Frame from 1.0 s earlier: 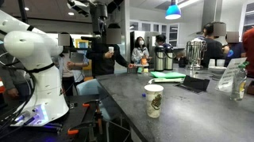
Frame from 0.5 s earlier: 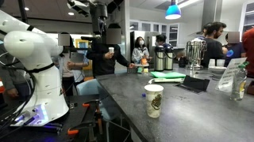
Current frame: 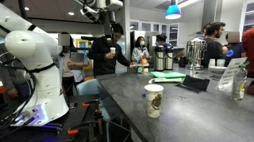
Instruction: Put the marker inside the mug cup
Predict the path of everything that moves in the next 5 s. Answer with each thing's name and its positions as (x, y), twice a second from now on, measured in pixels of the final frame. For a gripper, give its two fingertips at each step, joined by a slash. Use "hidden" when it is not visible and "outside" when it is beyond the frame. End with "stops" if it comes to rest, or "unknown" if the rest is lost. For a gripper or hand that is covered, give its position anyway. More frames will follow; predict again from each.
marker with blue cap: (152, 94) (152, 94) (152, 94) (152, 94) (152, 94) (152, 94) (152, 94) (153, 88) (154, 81) (152, 75) (151, 70)
gripper: (111, 47)/(113, 46) (127, 59)/(125, 58) (143, 75)/(140, 72) (153, 86)/(148, 82) (157, 91)/(152, 87) (158, 95)/(154, 90) (158, 96)/(155, 93) (159, 94)/(158, 93) (160, 82)/(158, 81) (155, 67)/(153, 66) (155, 61)/(152, 61)

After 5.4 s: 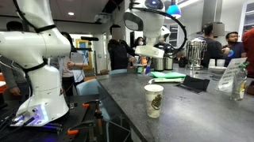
marker with blue cap: (149, 65) (150, 65) (156, 60) (154, 65) (153, 71) (151, 76) (150, 80) hidden hidden hidden hidden
gripper: (152, 61)/(150, 60) (153, 61)/(150, 60) (159, 52)/(156, 51) (157, 55)/(154, 54) (159, 61)/(155, 61) (152, 71)/(149, 71) (153, 73)/(150, 72) (156, 71)/(153, 70) (163, 71)/(152, 70) (168, 70)/(152, 68) (167, 67)/(153, 65)

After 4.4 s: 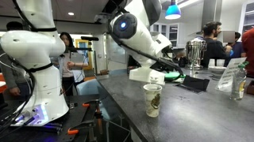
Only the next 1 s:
gripper: (167, 72)/(151, 71) (168, 65)/(153, 63) (167, 73)/(153, 70)

